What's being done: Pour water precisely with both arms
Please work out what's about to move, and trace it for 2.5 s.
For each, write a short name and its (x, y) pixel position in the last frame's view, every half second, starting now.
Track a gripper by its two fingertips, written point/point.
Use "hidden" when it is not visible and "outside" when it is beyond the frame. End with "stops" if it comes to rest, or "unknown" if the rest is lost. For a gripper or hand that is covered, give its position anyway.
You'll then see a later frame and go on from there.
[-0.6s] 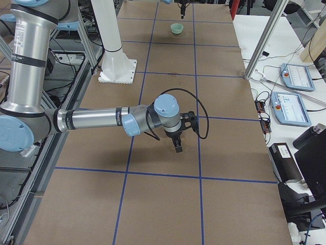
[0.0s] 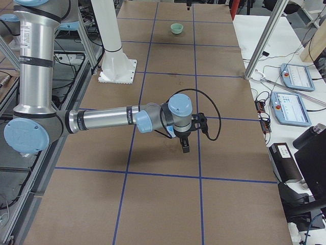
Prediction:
robot's left gripper: (189, 9)/(187, 13) (190, 1)/(189, 5) outside/(187, 3) stops
robot's right gripper: (181, 133)/(185, 150) (182, 137)/(185, 154) (182, 139)/(185, 156) stops

